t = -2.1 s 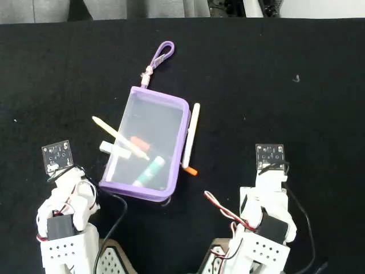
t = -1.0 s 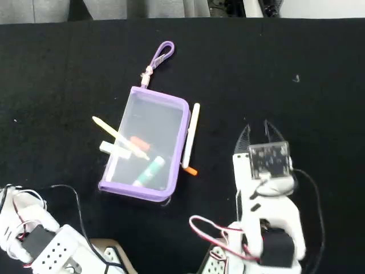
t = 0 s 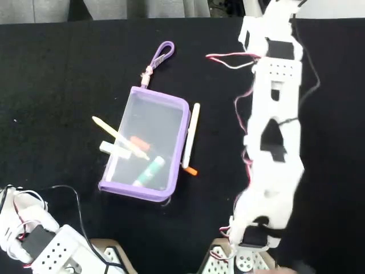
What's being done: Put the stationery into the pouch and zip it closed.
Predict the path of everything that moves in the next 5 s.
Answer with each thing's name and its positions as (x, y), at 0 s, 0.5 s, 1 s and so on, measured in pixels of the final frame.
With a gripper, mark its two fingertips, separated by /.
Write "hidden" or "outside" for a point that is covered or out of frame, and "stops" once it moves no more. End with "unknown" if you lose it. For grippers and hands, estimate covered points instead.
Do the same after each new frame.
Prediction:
purple mesh zipper pouch: (147, 143) (147, 143) (147, 143) (147, 143) (147, 143) (161, 145) (176, 146) (173, 140) (154, 117) (134, 93) (120, 87)
left gripper: outside outside outside outside outside outside outside outside outside (57, 135)/(79, 124) (79, 133)/(112, 120)
right gripper: (258, 11)/(295, 10) (240, 12)/(275, 11) (222, 13)/(254, 11) (135, 35)/(162, 27) (143, 64)/(161, 60) (146, 73)/(158, 69) (143, 71)/(152, 67) (135, 54)/(143, 50) (123, 41)/(131, 38) (111, 29)/(120, 26) (89, 34)/(98, 31)

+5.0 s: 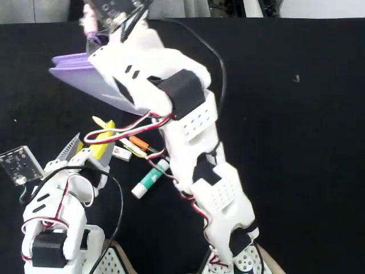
purple mesh zipper pouch: (120, 87) (89, 99) (82, 92) (115, 81) (144, 102) (112, 100) (112, 101) (110, 99) (108, 96) (107, 95) (106, 94)
white and light-blue eraser: (115, 151) (115, 151) (115, 151) (115, 151) (115, 151) (113, 154) (113, 155) hidden (110, 161) stops
left gripper: (79, 133)/(112, 120) (91, 124)/(123, 116) (92, 120)/(121, 115) (54, 122)/(83, 105) (53, 121)/(83, 104) (44, 118)/(76, 101) (87, 120)/(123, 118) (84, 119)/(117, 115) (70, 118)/(103, 111) (86, 116)/(119, 117) (102, 115)/(135, 123)
right gripper: (89, 34)/(98, 31) (64, 30)/(73, 26) (60, 30)/(70, 25) (117, 17)/(127, 14) (118, 25)/(127, 21) (111, 38)/(119, 34) (111, 38)/(119, 34) (111, 38)/(119, 34) (111, 39)/(118, 35) (107, 41)/(114, 37) (103, 43)/(111, 39)

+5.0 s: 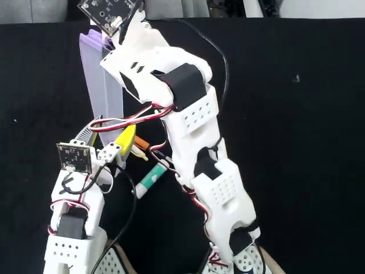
purple mesh zipper pouch: (106, 94) (106, 95) (107, 97) (108, 100) (110, 104) (113, 110) (114, 119) (115, 124) (112, 123) (104, 121) (110, 119)
left gripper: (102, 115)/(135, 123) (100, 114)/(123, 117) (99, 110)/(116, 111) (99, 104)/(119, 105) (99, 97)/(123, 99) (105, 95)/(131, 100) (109, 96)/(133, 101) (113, 97)/(131, 100) (107, 98)/(121, 99) (95, 106)/(110, 104) (98, 111)/(116, 109)
right gripper: (103, 43)/(111, 39) (103, 48)/(111, 43) (103, 50)/(111, 46) (104, 50)/(112, 45) (105, 50)/(113, 45) (103, 51)/(111, 46) (102, 53)/(110, 49) (102, 54)/(110, 49) (108, 50)/(116, 45) (125, 41)/(133, 36) (153, 38)/(160, 33)

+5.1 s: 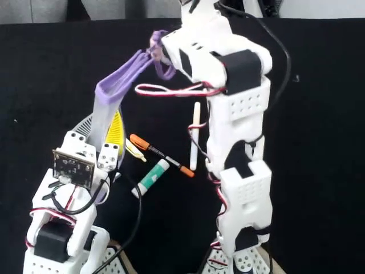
purple mesh zipper pouch: (112, 119) (117, 115) (110, 113) (107, 109) (81, 97) (97, 97) (125, 101) (167, 116) (169, 116) (172, 120) (171, 119)
left gripper: (100, 112)/(118, 110) (104, 108)/(122, 107) (97, 105)/(113, 101) (92, 102)/(108, 95) (65, 95)/(79, 87) (79, 97)/(95, 90) (107, 102)/(125, 95) (149, 114)/(168, 111) (151, 116)/(170, 112) (154, 118)/(172, 115) (153, 118)/(172, 114)
right gripper: (159, 37)/(166, 33) (166, 40)/(173, 35) (159, 34)/(191, 27) (171, 52)/(223, 38) (202, 84)/(246, 73) (215, 88)/(257, 77) (224, 86)/(266, 74) (231, 138)/(265, 108) (246, 125)/(278, 113) (232, 102)/(268, 93) (214, 89)/(251, 77)

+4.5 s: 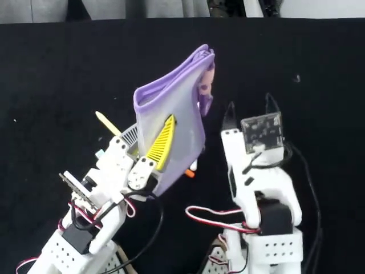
purple mesh zipper pouch: (172, 120) (171, 119) (170, 118) (170, 119) (169, 119) (168, 118) (166, 118) (164, 119) (161, 120) (158, 121) (158, 121)
left gripper: (154, 118)/(172, 115) (153, 118)/(172, 114) (153, 117)/(171, 114) (152, 117)/(171, 114) (152, 117)/(170, 114) (152, 117)/(170, 114) (150, 116)/(169, 113) (149, 116)/(167, 112) (145, 117)/(163, 114) (142, 118)/(160, 115) (141, 119)/(159, 115)
right gripper: (232, 102)/(268, 93) (214, 89)/(251, 77) (198, 79)/(235, 65) (193, 79)/(228, 63) (196, 76)/(231, 57) (195, 77)/(230, 62) (193, 75)/(221, 62) (191, 73)/(213, 62) (186, 76)/(205, 64) (180, 79)/(198, 66) (180, 81)/(194, 70)

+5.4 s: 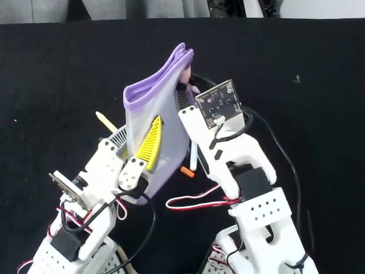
purple mesh zipper pouch: (158, 121) (158, 121) (155, 120) (153, 120) (154, 122) (157, 132) (155, 148) (170, 153) (177, 139) (182, 122) (205, 119)
left gripper: (141, 119)/(159, 115) (141, 119)/(159, 115) (138, 118)/(157, 114) (138, 118)/(155, 114) (138, 122)/(158, 120) (139, 138)/(169, 143) (137, 155)/(171, 173) (148, 157)/(181, 183) (141, 144)/(172, 175) (133, 162)/(163, 199) (87, 153)/(128, 175)
right gripper: (180, 82)/(190, 74) (181, 79)/(212, 60) (179, 75)/(206, 56) (173, 76)/(194, 60) (178, 73)/(189, 64) (194, 58)/(205, 50) (198, 68)/(208, 60) (205, 70)/(215, 61) (219, 75)/(229, 66) (224, 77)/(234, 69) (246, 75)/(257, 68)

